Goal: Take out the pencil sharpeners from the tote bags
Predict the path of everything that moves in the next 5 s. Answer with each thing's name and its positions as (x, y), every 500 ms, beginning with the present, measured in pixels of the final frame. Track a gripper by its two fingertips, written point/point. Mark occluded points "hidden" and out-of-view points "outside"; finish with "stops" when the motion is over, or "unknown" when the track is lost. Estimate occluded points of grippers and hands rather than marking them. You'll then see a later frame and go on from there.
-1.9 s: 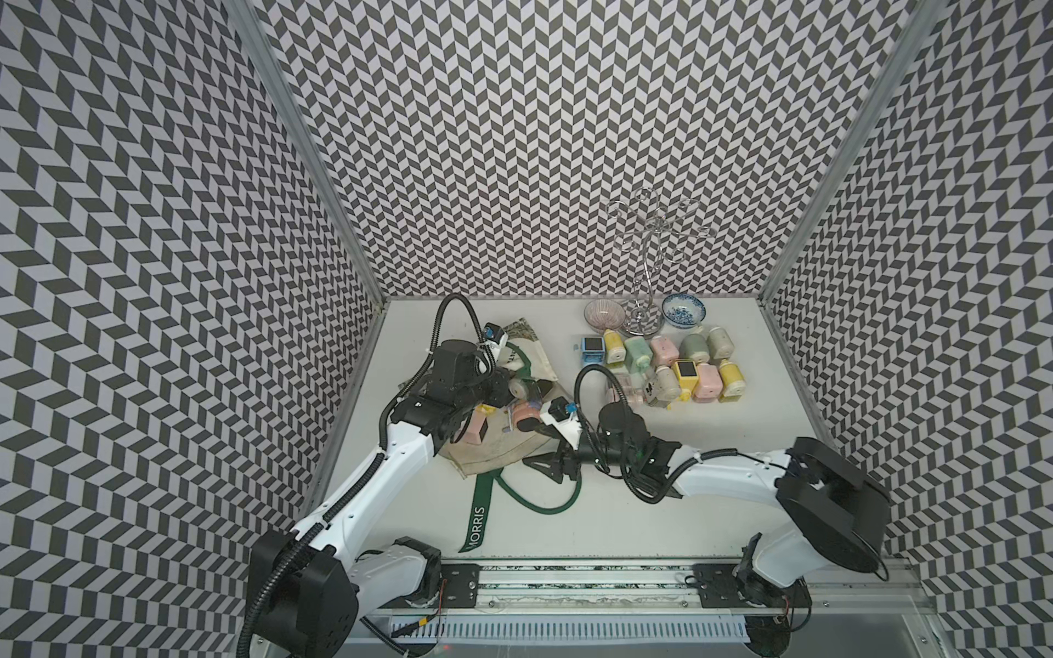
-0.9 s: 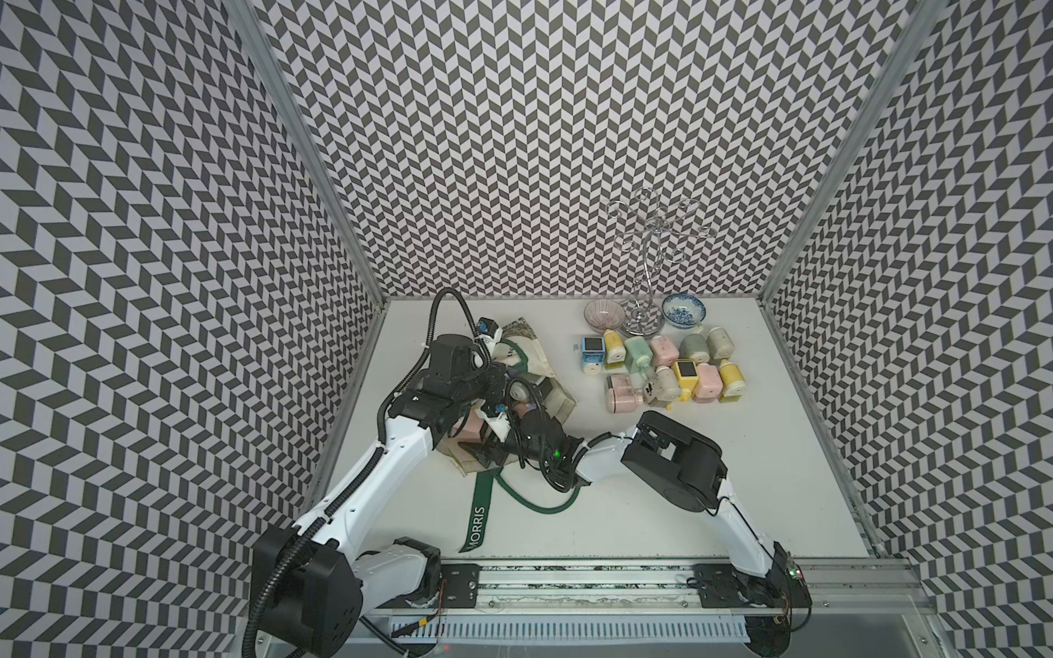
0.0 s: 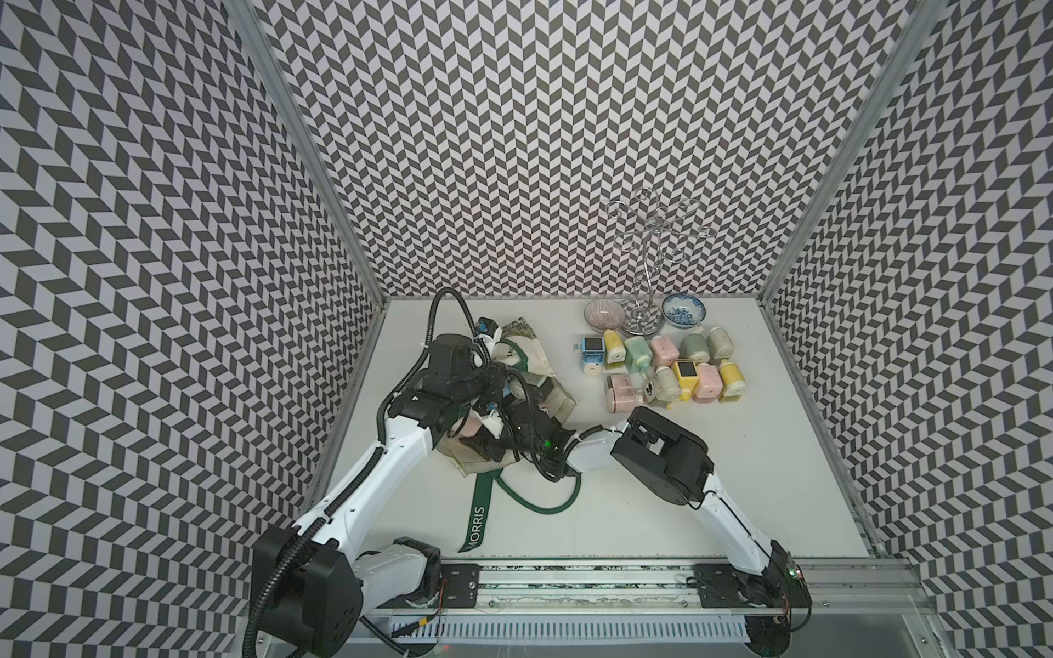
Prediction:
pink boxy pencil sharpener: (471, 424) (474, 424) (509, 430) (545, 436) (591, 372) (591, 380) (592, 382) (593, 387) (595, 395) stops
right gripper: (461, 438)/(480, 416) (462, 438)/(484, 416) (502, 447)/(521, 422) (541, 456)/(558, 428) (581, 388)/(602, 370) (581, 393)/(604, 382) (582, 394)/(605, 384) (581, 395)/(607, 386) (587, 386)/(616, 377) (598, 372)/(620, 374) (576, 392)/(591, 413)

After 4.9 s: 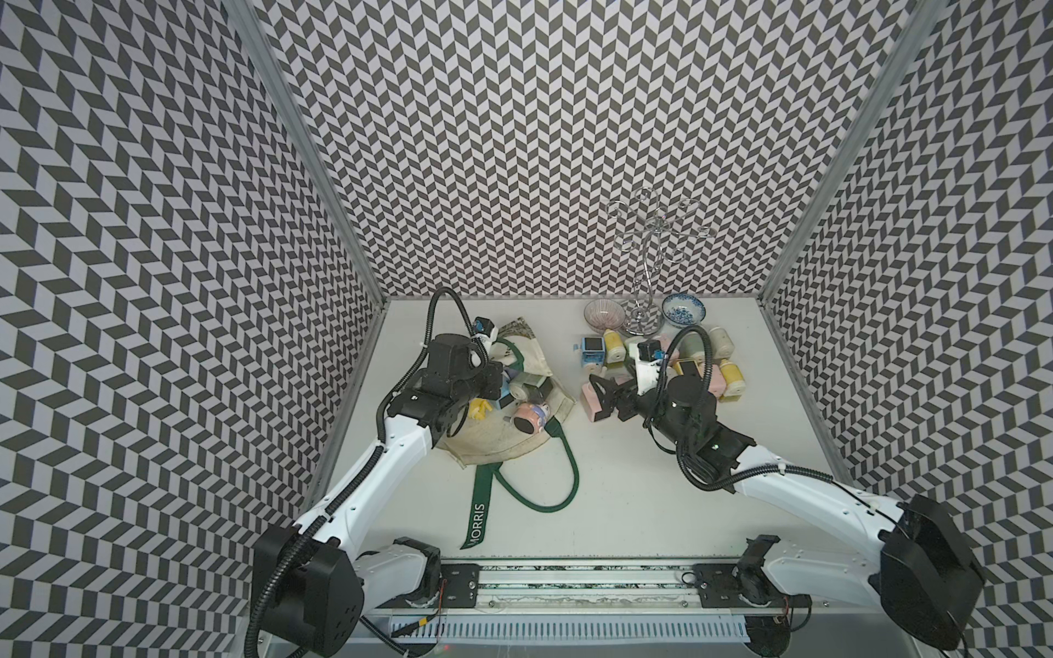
round pink sharpener with black end: (530, 418) (530, 418) (528, 415) (526, 418) (527, 422) (541, 425) (583, 407) (676, 370) hidden hidden hidden
right gripper: (589, 378)/(602, 411) (525, 444)/(548, 421) (517, 426)/(542, 410) (513, 427)/(539, 410) (512, 434)/(538, 415) (526, 443)/(551, 419) (565, 422)/(592, 406) (663, 387)/(691, 383) (704, 420)/(730, 406) (706, 416)/(733, 403) (691, 416)/(718, 404)

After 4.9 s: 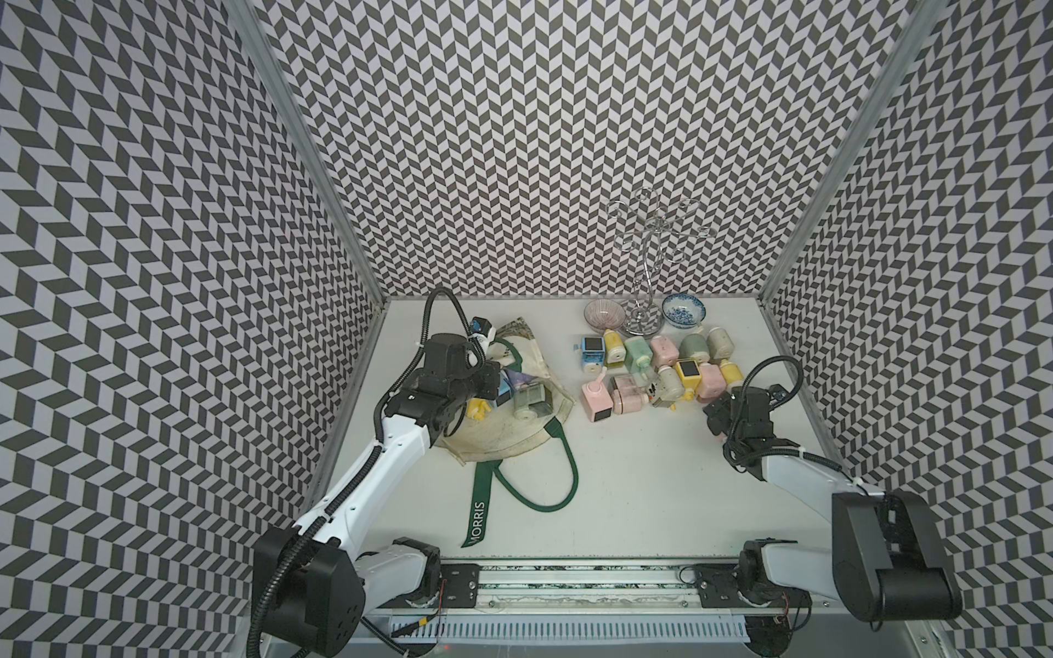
bright blue pencil sharpener: (500, 390) (500, 390) (500, 390) (500, 390) (498, 390) (495, 391) (491, 394) (487, 396) stops
right gripper: (708, 413)/(735, 401) (624, 429)/(649, 414) (540, 444)/(563, 426) (496, 438)/(524, 420) (500, 423)/(531, 409) (502, 417)/(531, 402) stops

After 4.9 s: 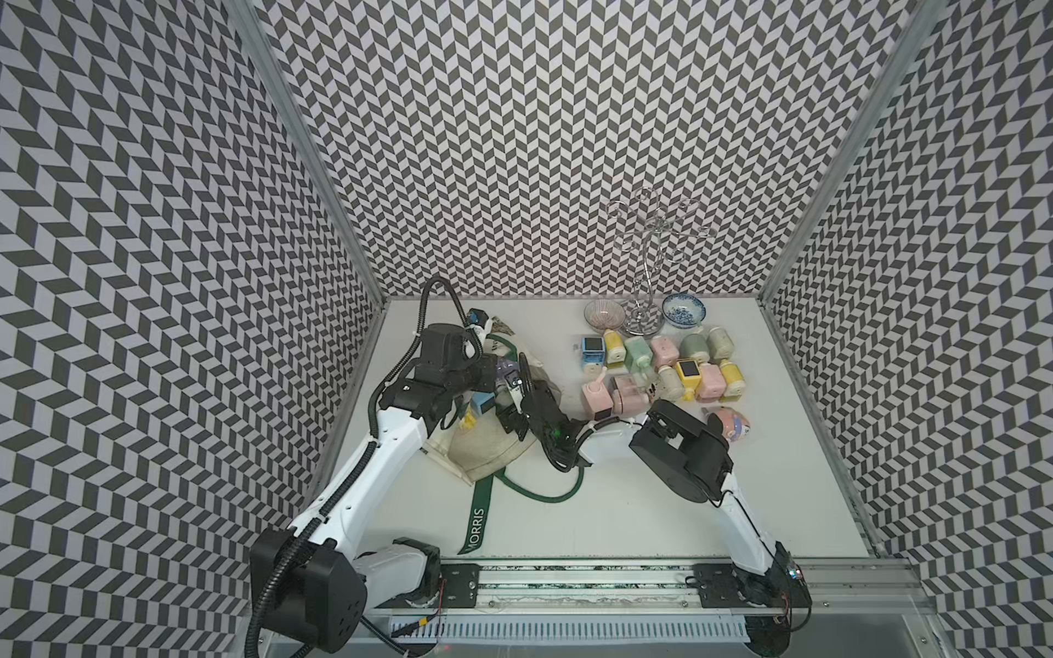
grey-green boxy pencil sharpener: (512, 401) (510, 409) (510, 420) (520, 422) (568, 428) (617, 434) hidden hidden hidden (693, 424) (693, 424)
right gripper: (498, 413)/(525, 396) (499, 421)/(524, 402) (503, 436)/(523, 413) (513, 438)/(533, 416) (558, 441)/(583, 425) (604, 444)/(633, 434) (653, 433)/(680, 422) (667, 422)/(696, 412) (671, 417)/(701, 406) (662, 414)/(689, 410) (596, 420)/(615, 438)

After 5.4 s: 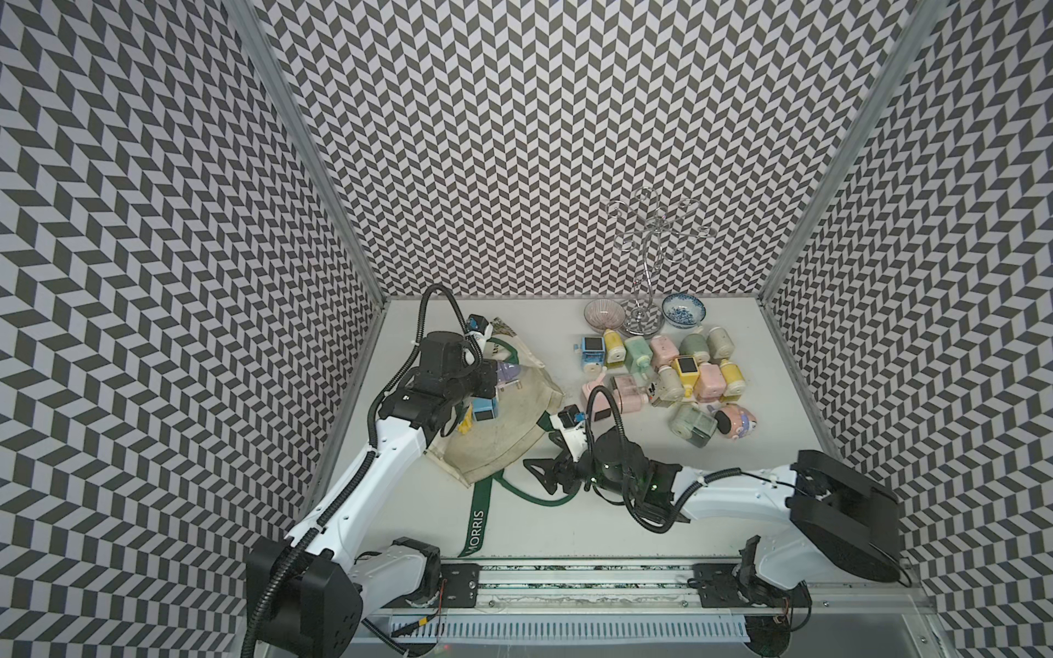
grey-green boxy pencil sharpener: (693, 424) (693, 424) (693, 424) (693, 424) (693, 424) (693, 424) (693, 424) (694, 424) (696, 423) (704, 423) (714, 423)
bright blue pencil sharpener: (484, 408) (482, 409) (481, 411) (479, 410) (487, 412) (528, 412) (578, 412) (613, 414) (640, 419) (659, 421) (665, 422)
yellow pencil sharpener: (466, 419) (465, 420) (464, 421) (465, 418) (470, 414) (475, 410) stops
right gripper: (525, 464)/(553, 438) (501, 450)/(527, 429) (477, 437)/(502, 420) (467, 421)/(492, 409) (479, 420)/(500, 408) (519, 422)/(542, 410) (566, 424)/(592, 413) (600, 426)/(628, 416) (627, 429)/(654, 418) (644, 428)/(672, 418) (628, 429)/(658, 418)

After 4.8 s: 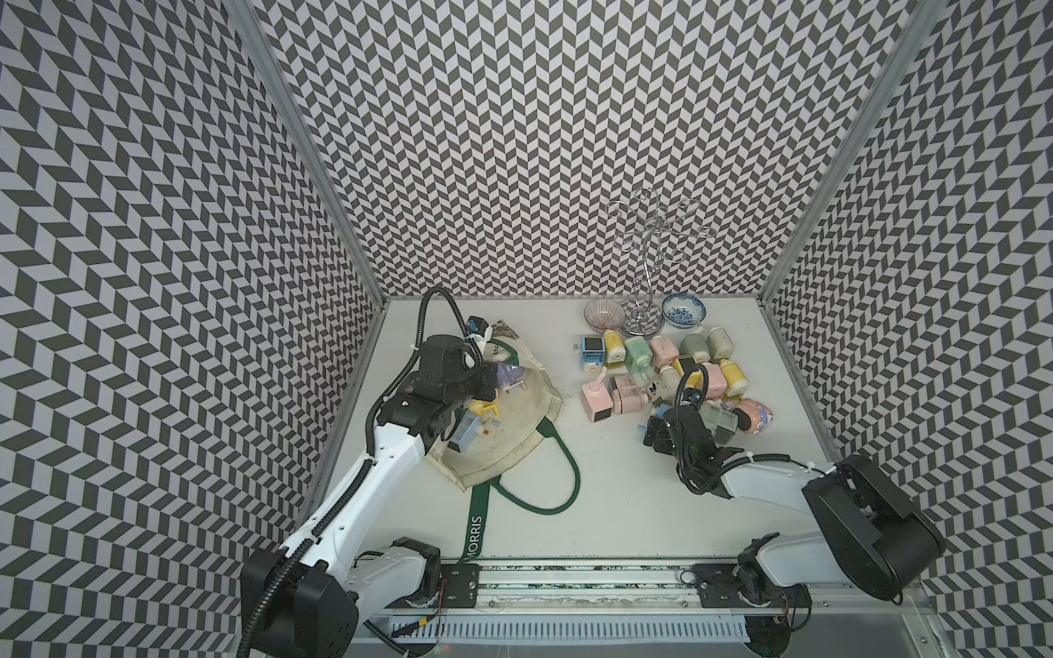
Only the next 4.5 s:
pale blue pencil sharpener: (464, 431) (464, 431) (464, 431) (465, 434) (465, 438) (463, 436) (491, 439) (528, 442) (565, 442) (605, 435)
right gripper: (648, 424)/(678, 416) (599, 435)/(628, 420) (531, 455)/(556, 431) (465, 466)/(489, 438) (450, 450)/(477, 429) (450, 449)/(474, 428) (478, 453)/(503, 432) (511, 458)/(539, 436) (548, 456)/(577, 437) (589, 444)/(619, 433)

